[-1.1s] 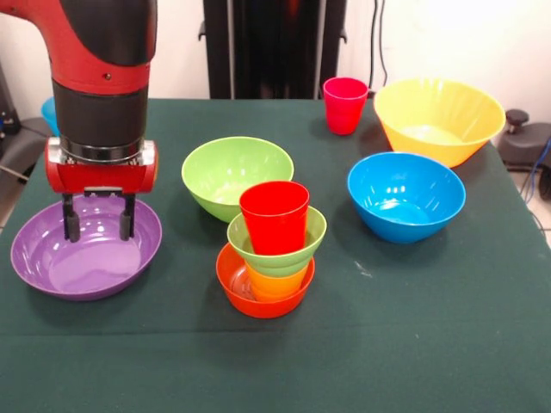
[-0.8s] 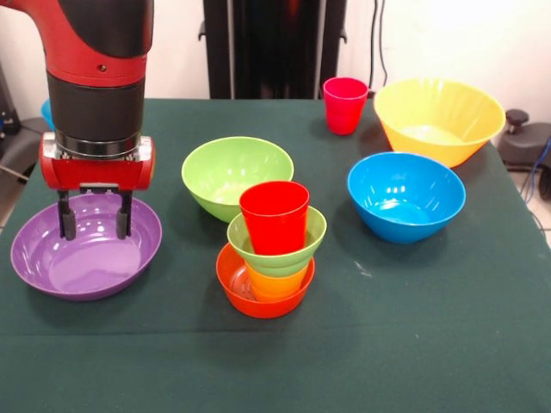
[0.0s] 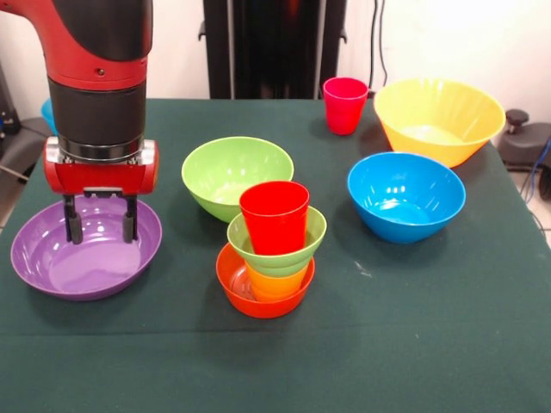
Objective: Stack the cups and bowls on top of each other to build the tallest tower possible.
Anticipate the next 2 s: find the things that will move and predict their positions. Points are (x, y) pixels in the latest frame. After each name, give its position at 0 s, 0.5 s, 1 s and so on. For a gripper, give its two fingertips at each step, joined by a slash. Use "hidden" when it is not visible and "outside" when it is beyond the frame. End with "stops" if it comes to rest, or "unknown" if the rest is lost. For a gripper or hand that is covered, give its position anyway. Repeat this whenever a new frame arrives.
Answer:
gripper: (128, 241)/(89, 241) (133, 242)/(94, 242) (140, 244)/(101, 245) (159, 247)/(125, 248) (186, 244)/(154, 247)

